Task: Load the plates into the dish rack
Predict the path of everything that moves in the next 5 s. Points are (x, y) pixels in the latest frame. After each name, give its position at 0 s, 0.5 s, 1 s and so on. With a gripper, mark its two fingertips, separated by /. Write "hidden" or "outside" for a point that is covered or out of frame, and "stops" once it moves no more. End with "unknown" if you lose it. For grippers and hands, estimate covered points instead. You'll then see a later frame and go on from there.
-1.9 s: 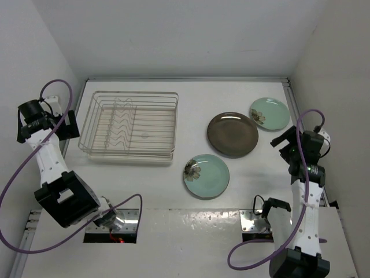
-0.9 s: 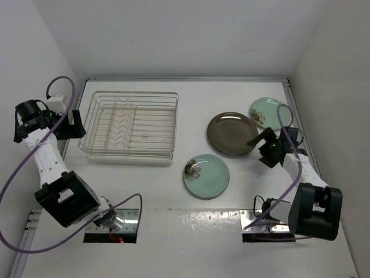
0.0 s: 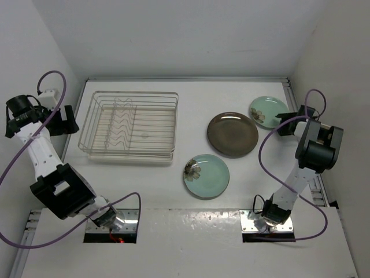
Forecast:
green flower plate: (269, 112) (268, 106) (254, 96) (225, 91) (206, 111) (201, 125) (194, 119) (183, 103) (132, 98) (117, 98) (119, 102)
robot's left gripper: (57, 130)/(77, 128) (53, 124)/(74, 121) (62, 113)/(82, 112) (119, 84)/(133, 95) (195, 86)/(200, 106) (195, 104)/(197, 122) (196, 115)/(196, 115) (178, 92)/(178, 93) (112, 84)/(112, 85) (107, 87)/(107, 87) (107, 92)/(108, 92)
robot's right gripper: (277, 118)/(277, 127) (277, 120)/(277, 120) (270, 100)/(270, 100) (259, 79)/(259, 79) (216, 93)/(216, 93) (210, 108)/(210, 108) (209, 110)/(209, 110) (205, 103)/(221, 84) (207, 100)/(224, 82) (200, 102)/(216, 86) (194, 101)/(211, 85)

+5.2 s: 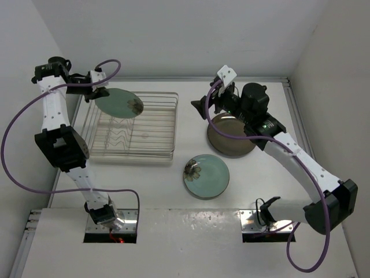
green flower plate: (119, 103) (120, 110) (119, 113) stops
dark brown plate: (232, 134) (232, 134) (232, 134) (232, 134) (232, 134) (233, 133) (235, 125) (227, 119) (218, 120) (213, 129) (215, 131)
robot's left gripper: (108, 93)/(108, 93) (110, 99)/(110, 100) (107, 93)/(109, 101) (93, 76)/(102, 94) (77, 70)/(94, 84) (80, 81)/(97, 93) (86, 81)/(103, 93) (128, 73)/(139, 91) (204, 81)/(205, 102) (218, 100)/(216, 112) (214, 114)/(214, 114)
robot's right gripper: (192, 100)/(209, 84) (189, 100)/(206, 83) (187, 101)/(204, 84) (197, 98)/(216, 88) (253, 125)/(266, 134) (253, 140)/(256, 144) (257, 129)/(257, 129) (258, 89)/(258, 89) (230, 103)/(230, 103) (225, 111)/(225, 111) (224, 112)/(224, 112)

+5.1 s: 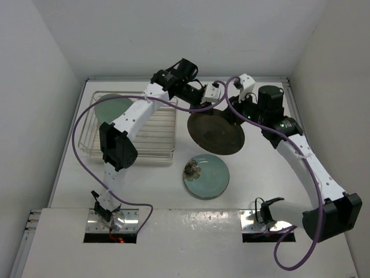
dark brown plate: (216, 131) (173, 101) (131, 78) (114, 94) (116, 103) (118, 106) (120, 111) (117, 113) (114, 115) stops
robot's left gripper: (213, 113)/(213, 113) (182, 87)/(182, 87) (117, 65)/(117, 66) (100, 82)/(100, 82) (104, 88)/(104, 89) (110, 92)/(110, 92) (114, 94)/(114, 95) (115, 100)/(115, 100) (108, 89)/(109, 96) (97, 69)/(108, 89) (100, 39)/(119, 57)
robot's right gripper: (221, 112)/(225, 109) (225, 100)/(245, 87) (220, 103)/(239, 91) (218, 102)/(236, 90) (212, 100)/(230, 89) (210, 98)/(228, 87) (209, 98)/(227, 86) (210, 97)/(228, 85) (210, 98)/(228, 88) (209, 109)/(227, 103) (216, 118)/(234, 113)

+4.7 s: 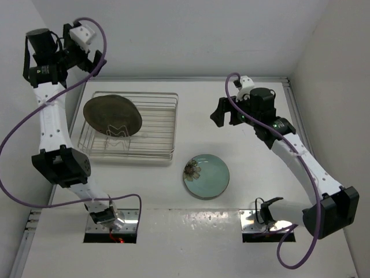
green flower plate: (206, 176) (206, 176) (206, 176) (206, 176) (204, 189) (205, 165) (197, 135) (140, 107) (115, 113) (113, 118) (114, 119)
robot's left gripper: (87, 43)/(106, 60) (151, 71)/(162, 90) (191, 138)/(196, 154) (197, 152)/(200, 162) (199, 169)/(199, 169) (204, 141)/(204, 141) (198, 106)/(198, 106) (129, 74)/(129, 74) (109, 95)/(109, 95) (115, 102)/(115, 102) (114, 103)/(114, 103)
robot's right gripper: (212, 115)/(230, 110) (221, 122)/(240, 118) (236, 128)/(257, 129) (245, 135)/(266, 138) (246, 136)/(267, 139) (245, 136)/(267, 138) (243, 133)/(264, 134) (234, 131)/(254, 132) (229, 129)/(249, 128) stops

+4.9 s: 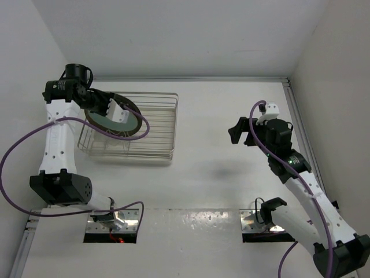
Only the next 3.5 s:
green flower plate: (114, 118) (114, 124) stops
robot's left gripper: (115, 104)/(115, 104) (116, 112)/(116, 112) (117, 107)/(116, 111) (105, 76)/(108, 99) (85, 107)/(105, 124) (79, 178)/(100, 184) (71, 175)/(93, 179) (71, 175)/(93, 178)
robot's right gripper: (230, 129)/(249, 128) (230, 128)/(250, 127) (230, 128)/(250, 127) (228, 129)/(247, 129) (224, 133)/(242, 134) (225, 138)/(243, 141) (225, 142)/(243, 145) (226, 146)/(243, 150)

